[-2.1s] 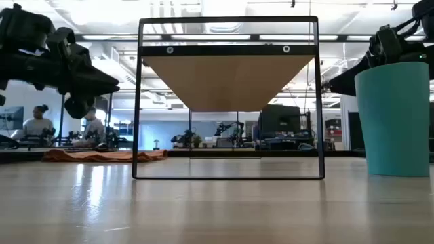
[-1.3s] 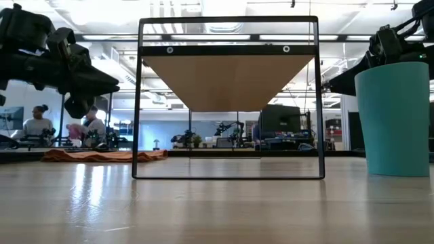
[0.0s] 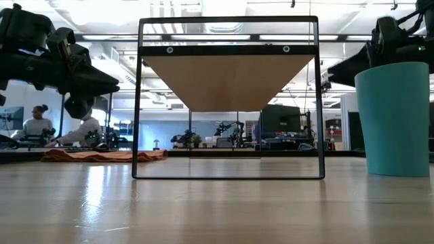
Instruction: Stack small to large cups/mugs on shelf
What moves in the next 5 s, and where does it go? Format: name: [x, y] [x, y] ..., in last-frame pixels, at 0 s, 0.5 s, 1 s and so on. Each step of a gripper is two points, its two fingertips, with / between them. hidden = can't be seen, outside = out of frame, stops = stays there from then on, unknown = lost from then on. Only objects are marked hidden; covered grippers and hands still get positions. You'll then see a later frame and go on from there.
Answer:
robot's left gripper: [117, 92]/[116, 88] [117, 93]/[117, 89] [124, 76]/[124, 72] [129, 41]/[128, 35] [67, 43]/[65, 38] [31, 9]/[27, 2] outside outside outside outside outside
robot's right gripper: [328, 70]/[328, 77] [328, 57]/[329, 66] [330, 59]/[330, 67] [330, 61]/[331, 70] [330, 62]/[332, 70] [330, 62]/[331, 71] [330, 63]/[331, 72] [329, 67]/[331, 75] stops

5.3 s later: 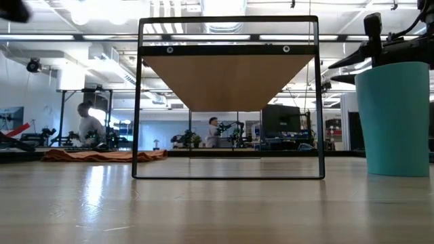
translucent blue cup: hidden hidden [193, 22] [199, 32] [201, 42] [203, 45] [207, 47] [215, 51] [219, 53] stops
robot's left gripper: outside outside [178, 18]/[178, 18] [191, 36]/[191, 36] [194, 42]/[194, 42] [198, 48]/[198, 48] [205, 48]/[205, 48] [214, 46]/[216, 42] [216, 49]/[220, 43] [218, 45]/[222, 39] [181, 39]/[184, 33]
robot's right gripper: [328, 69]/[330, 77] [326, 65]/[327, 74] [329, 65]/[331, 74] [319, 20]/[320, 24] [268, 47]/[268, 47] [230, 64]/[230, 64] [236, 71]/[236, 71] [238, 75]/[238, 75] [240, 77]/[240, 77] [244, 81]/[244, 81] [248, 73]/[248, 73]

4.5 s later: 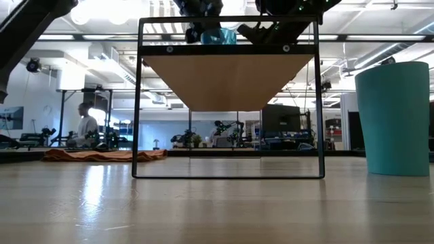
opaque teal cup: [395, 118] [395, 118] [395, 118] [395, 118] [395, 118] [395, 118] [395, 118] [385, 108] [353, 73] [289, 29] [240, 32]
robot's left gripper: [218, 45]/[222, 39] [181, 39]/[184, 33] [188, 64]/[193, 59] [200, 67]/[206, 60] [172, 66]/[176, 60] [151, 63]/[156, 55] [144, 74]/[149, 65] [144, 74]/[149, 65] [144, 74]/[149, 65] [161, 45]/[164, 32] [176, 39]/[180, 25]
robot's right gripper: [244, 81]/[244, 81] [248, 73]/[248, 73] [264, 56]/[264, 56] [263, 63]/[263, 63] [300, 67]/[300, 68] [359, 55]/[371, 61] [395, 66]/[408, 71] [396, 99]/[401, 99] [374, 54]/[374, 54] [304, 13]/[304, 13] [246, 26]/[246, 26]

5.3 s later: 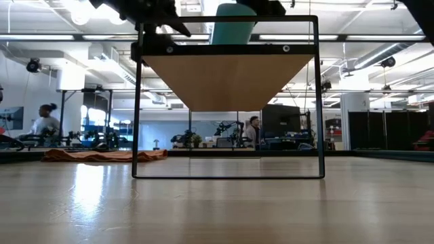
opaque teal cup: [231, 38] [229, 43] [229, 46] [229, 48] stops
robot's left gripper: [184, 49]/[189, 36] [199, 51]/[204, 36] [203, 60]/[208, 46] [203, 59]/[208, 45] [203, 59]/[208, 46] [202, 59]/[208, 45] [193, 55]/[198, 41] [190, 60]/[196, 46] [190, 60]/[196, 47] [190, 58]/[195, 46] [190, 57]/[194, 44]
robot's right gripper: [243, 35]/[243, 35] [241, 37]/[242, 38] [235, 36]/[239, 38] [239, 38]/[244, 41] [239, 31]/[244, 35] [252, 16]/[257, 19] [259, 43]/[259, 43] [250, 40]/[250, 40] [262, 37]/[262, 37] outside outside

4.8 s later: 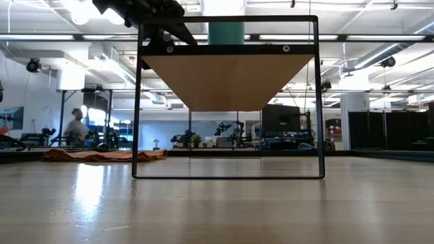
robot's left gripper: [190, 58]/[194, 45] [189, 57]/[194, 44] [189, 56]/[194, 43] [189, 57]/[194, 43] [189, 57]/[194, 43] [189, 57]/[194, 43] [189, 58]/[194, 44] [189, 58]/[194, 45] [189, 58]/[194, 45] [188, 59]/[193, 46] [177, 58]/[182, 46]

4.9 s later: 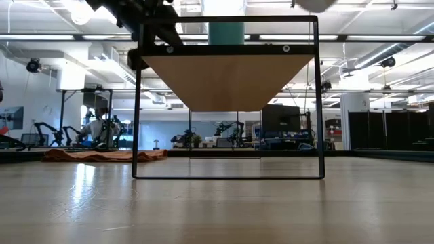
yellow and white mug: [317, 0] [252, 1] [231, 7] [233, 9] [233, 16] [233, 19] [235, 19] [237, 19] [241, 19] stops
robot's left gripper: [179, 65]/[184, 53] [166, 40]/[170, 27] [165, 36]/[168, 24] [167, 40]/[170, 28] [169, 43]/[171, 31] [170, 48]/[173, 36] [170, 46]/[172, 33] [170, 45]/[172, 32] [169, 43]/[171, 29] [176, 32]/[177, 12] [188, 23]/outside
robot's right gripper: outside outside/[277, 0] [253, 11]/[254, 11] [258, 12]/[259, 12] [254, 17]/[258, 20] [253, 22]/[260, 27] [250, 18]/[257, 24] [260, 21]/[266, 26] [264, 5]/[269, 11] [281, 33]/[281, 33] [298, 26]/[298, 26]

